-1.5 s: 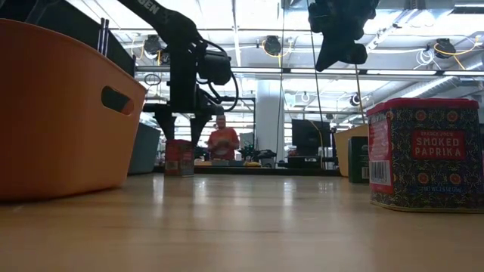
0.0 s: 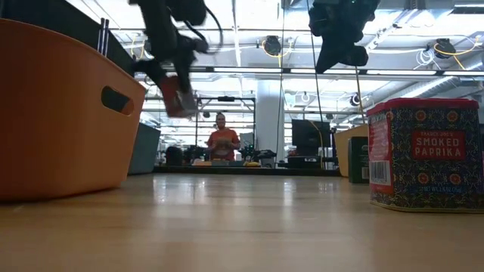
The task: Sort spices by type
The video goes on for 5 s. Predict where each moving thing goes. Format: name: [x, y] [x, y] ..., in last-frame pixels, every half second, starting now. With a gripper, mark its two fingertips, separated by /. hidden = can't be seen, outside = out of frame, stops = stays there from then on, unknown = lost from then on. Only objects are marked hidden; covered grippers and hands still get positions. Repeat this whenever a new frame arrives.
robot's left gripper: [172, 96]/[187, 92] [120, 87]/[135, 89] [119, 114]/[133, 116] [126, 125]/[141, 126] [123, 125]/[138, 126] [123, 125]/[137, 126] [114, 133]/[129, 135] [116, 143]/[130, 145] [117, 144]/[133, 146] [113, 142]/[131, 144] [112, 127]/[130, 129]

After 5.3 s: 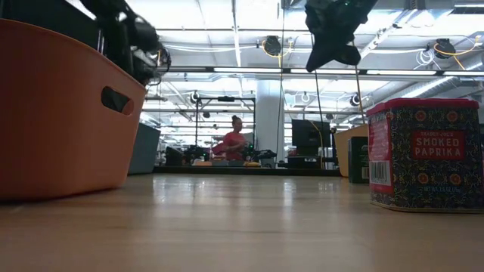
robot's left gripper: [119, 108]/[138, 107] [141, 75]/[158, 64] [109, 25]/outside outside outside outside outside outside outside stops
robot's right gripper: [309, 70]/[309, 70] [298, 63]/[298, 63] [291, 57]/[291, 57] [292, 58]/[292, 58] [295, 27]/[295, 27] [331, 33]/[331, 33] [354, 70]/[352, 72] [358, 115]/[352, 118] [358, 116]/[350, 118] [367, 142]/[359, 139] [369, 155]/[365, 154]

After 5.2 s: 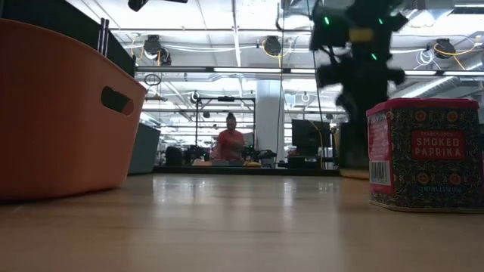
dark green spice tin: [355, 147] [314, 63] [361, 87] hidden hidden hidden hidden hidden hidden hidden hidden
robot's right gripper: [358, 142]/[356, 142] [312, 50]/[315, 53] [361, 90]/[368, 91] [373, 131]/[380, 132] [367, 149]/[374, 149] [365, 149]/[372, 149] [372, 151]/[380, 151] [375, 159]/[391, 159] [376, 159]/[394, 159] [379, 159]/[397, 158] [360, 128]/[376, 129]

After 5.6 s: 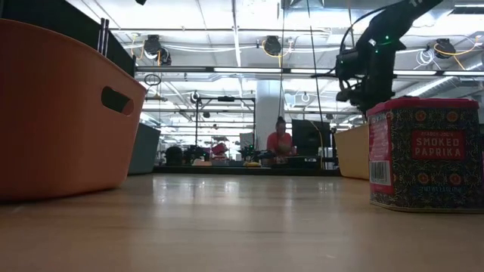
robot's left gripper: outside outside outside outside outside outside outside outside outside outside [391, 42]/outside
robot's right gripper: [373, 135]/[373, 135] [376, 147]/[376, 147] [378, 148]/[378, 148] [377, 147]/[377, 147] [370, 114]/[370, 114] [337, 54]/[337, 54] [329, 29]/[329, 29] [437, 18]/[437, 18] [451, 27]/[451, 27] [409, 24]/[409, 24] [401, 20]/[401, 20]

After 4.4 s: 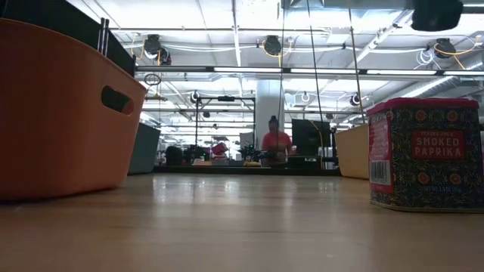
smoked paprika tin with red lid: [426, 155] [426, 155] [426, 155] [426, 155] [426, 155] [426, 152] [419, 145] [368, 95] [281, 53] [177, 64] [135, 92]
robot's left gripper: outside [385, 28]/outside [391, 80]/[444, 46] [392, 87]/[440, 54] [397, 128]/[453, 102] [394, 134]/[429, 122] [404, 121]/[439, 108] [391, 71]/[419, 56] [274, 18]/[290, 15] [172, 43]/[187, 43] [131, 85]/[147, 84]
robot's right gripper: [418, 27]/[418, 27] [401, 20]/[401, 20] [401, 21]/[401, 21] [401, 20]/[401, 20] [402, 21]/[402, 21] [399, 23]/[399, 23] [400, 24]/[400, 24] [402, 26]/[402, 26] [396, 29]/[396, 29] [356, 15]/[356, 15] [273, 41]/[273, 41]

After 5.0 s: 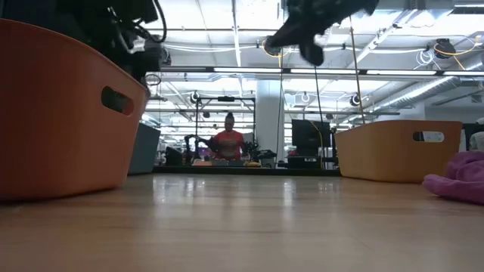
smoked paprika tin with red lid: [135, 92] [206, 25] [225, 0] [232, 0] [233, 0] [235, 0] [249, 12] [285, 53] stops
robot's left gripper: [131, 85]/[147, 84] [204, 15]/[210, 3] outside outside outside outside outside [231, 16]/outside [258, 33]/[268, 13] [258, 32]/[271, 5] [271, 39]/[282, 13]
robot's right gripper: [273, 41]/[273, 41] [257, 20]/[257, 22] outside outside/[248, 9] outside/[246, 5] outside/[240, 3] [256, 3]/[255, 15] [296, 51]/[294, 61] stops

